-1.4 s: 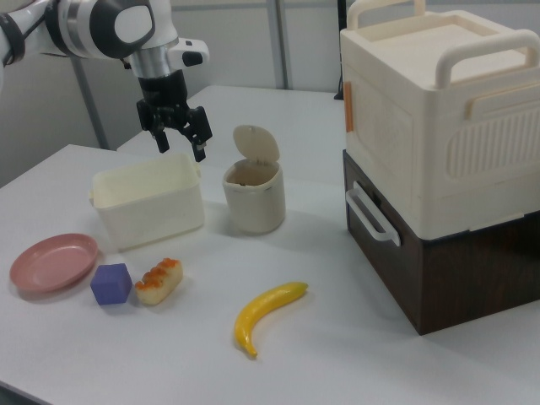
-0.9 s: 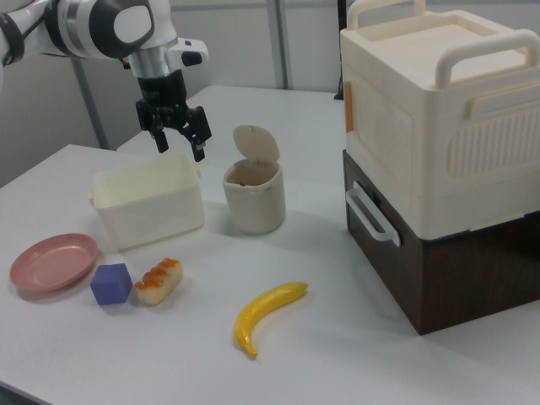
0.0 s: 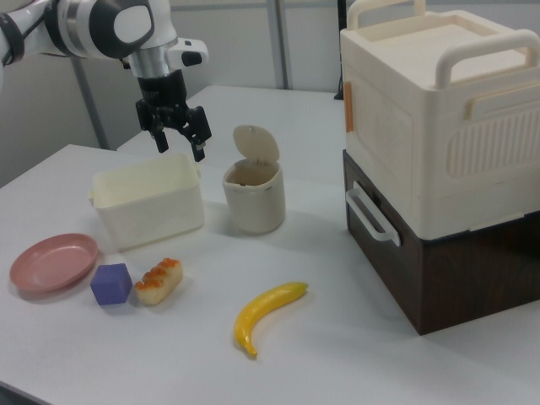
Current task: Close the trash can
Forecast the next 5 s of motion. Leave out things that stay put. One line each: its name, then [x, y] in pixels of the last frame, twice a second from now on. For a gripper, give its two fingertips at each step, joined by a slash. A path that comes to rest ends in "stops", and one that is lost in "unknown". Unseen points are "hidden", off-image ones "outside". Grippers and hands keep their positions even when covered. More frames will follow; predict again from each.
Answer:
gripper: [200, 159]/[167, 151] [200, 159]/[167, 151] [191, 166]/[172, 162] [193, 161]/[193, 161] [230, 138]/[230, 138] [245, 102]/[245, 102] [259, 122]/[259, 122] [255, 146]/[254, 146] [251, 168]/[250, 168] [249, 167]/[248, 167] [231, 161]/[213, 158]

